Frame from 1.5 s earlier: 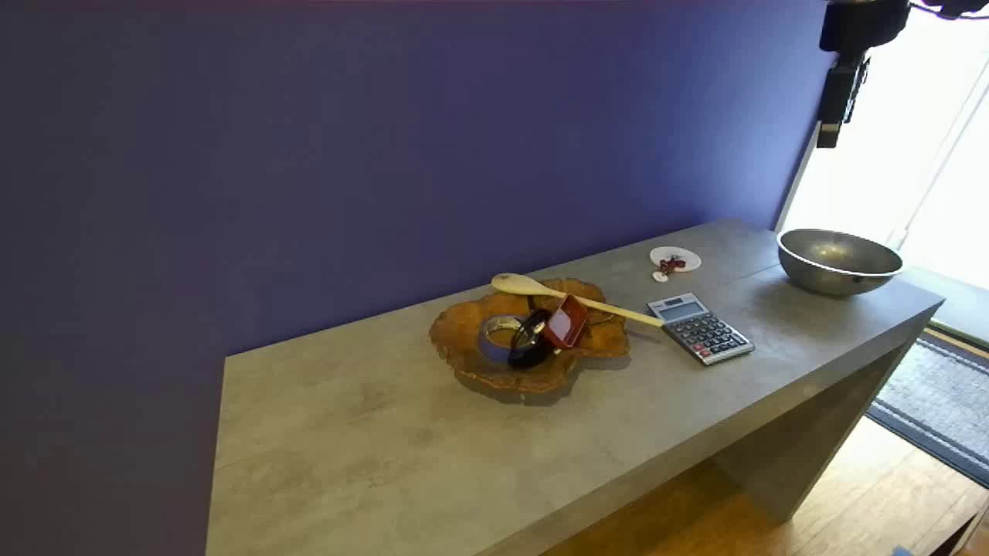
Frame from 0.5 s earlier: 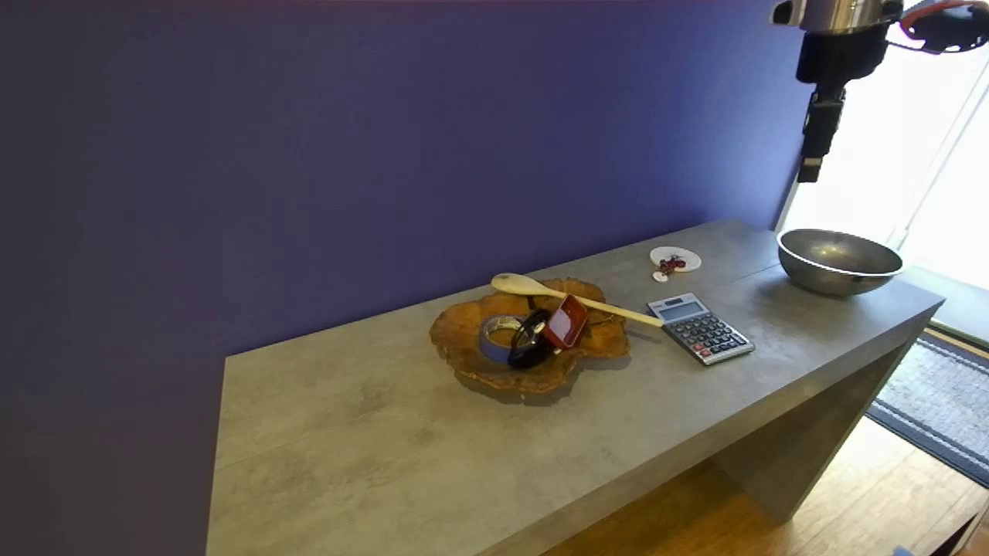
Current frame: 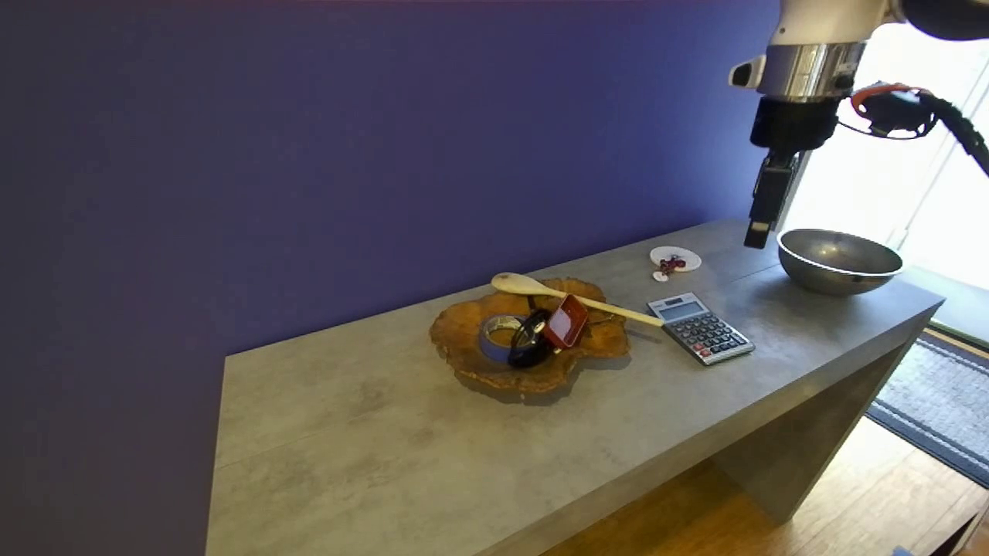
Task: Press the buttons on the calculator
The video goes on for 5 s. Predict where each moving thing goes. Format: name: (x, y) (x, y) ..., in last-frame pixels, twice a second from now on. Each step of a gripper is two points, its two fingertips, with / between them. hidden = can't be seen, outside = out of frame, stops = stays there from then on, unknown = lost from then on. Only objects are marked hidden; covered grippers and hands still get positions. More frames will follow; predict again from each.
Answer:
gripper: (761, 218)/(754, 242) (765, 275)/(741, 296) (766, 278)/(741, 299) (753, 305)/(737, 315) (732, 323)/(731, 323) (721, 329)/(721, 329) (715, 332)/(715, 332) (714, 336)/(714, 337) stops

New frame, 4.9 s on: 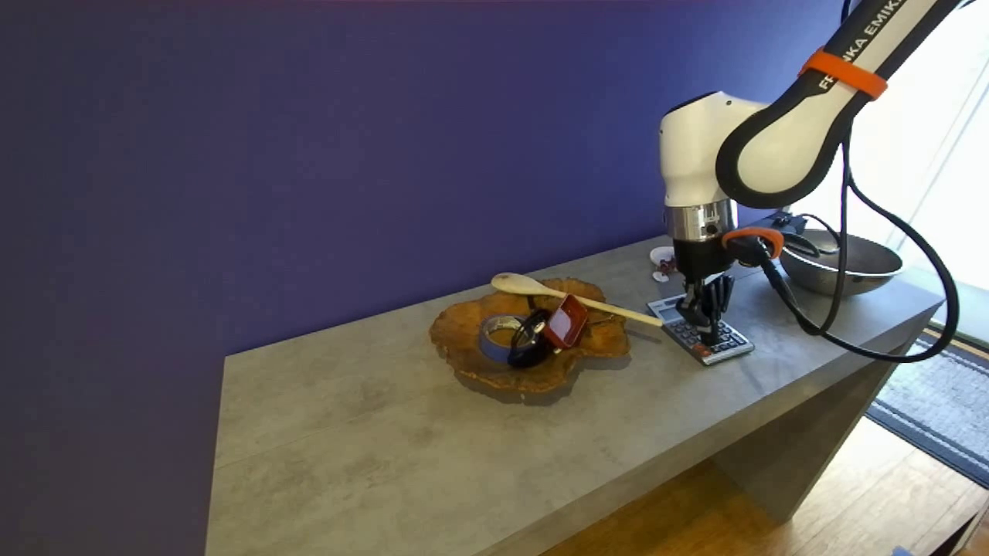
gripper: (710, 341)/(709, 342) (710, 342)/(709, 342) (709, 342)/(709, 342) (709, 342)/(709, 342) (704, 337)/(703, 337) (716, 316)/(715, 316) (742, 318)/(742, 319) (733, 324)/(732, 325) (734, 333)/(733, 333) stops

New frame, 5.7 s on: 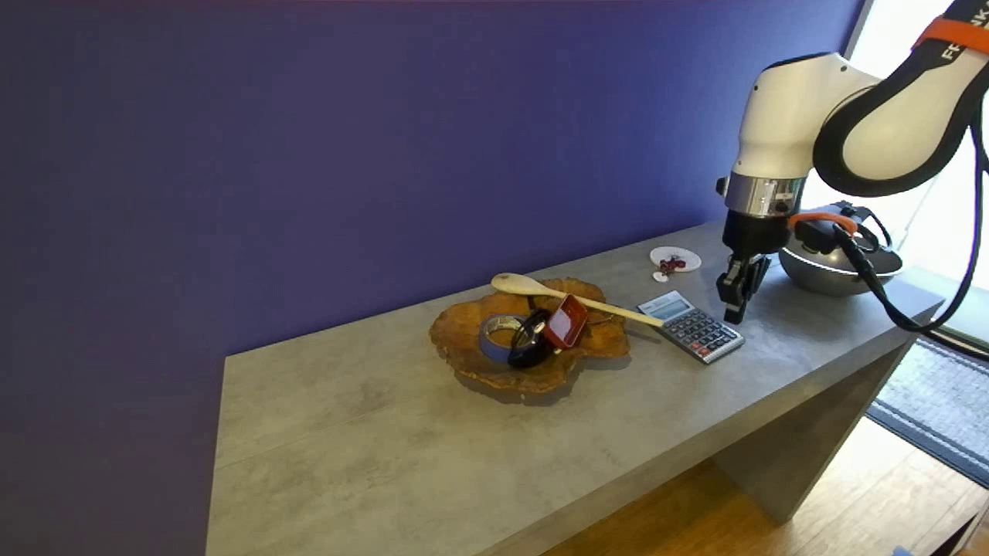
gripper: (732, 320)/(731, 320) (728, 329)/(728, 329) (718, 331)/(718, 332) (709, 339)/(709, 339) (708, 339)/(708, 339) (709, 339)/(709, 339) (708, 341)/(708, 341) (707, 341)/(707, 341) (706, 335)/(706, 335) (723, 326)/(723, 326) (739, 332)/(739, 332)

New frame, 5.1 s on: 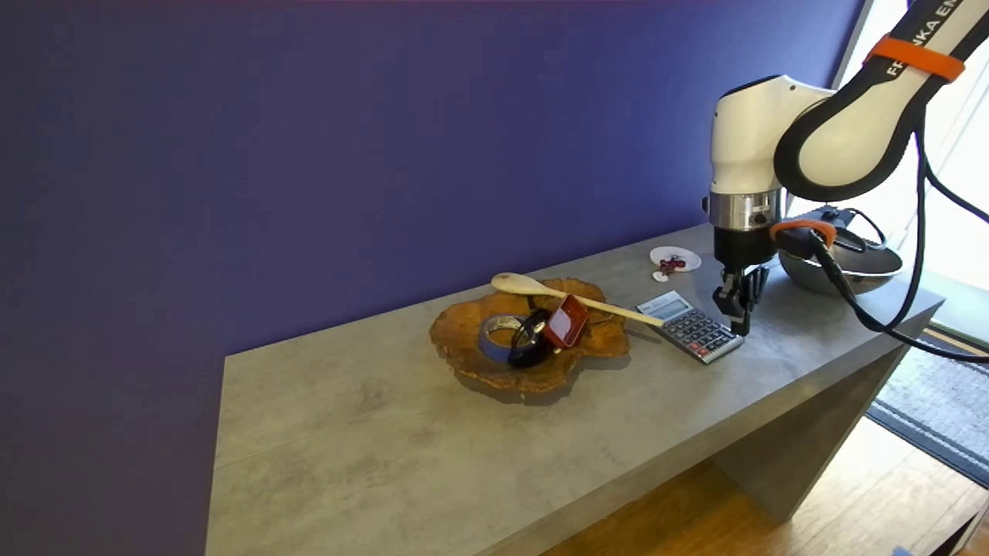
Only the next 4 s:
gripper: (739, 332)/(739, 332) (736, 336)/(736, 336) (732, 339)/(732, 339) (729, 339)/(729, 339) (729, 339)/(728, 340) (729, 340)/(728, 340) (730, 334)/(730, 335) (728, 304)/(723, 307) (739, 278)/(721, 292)

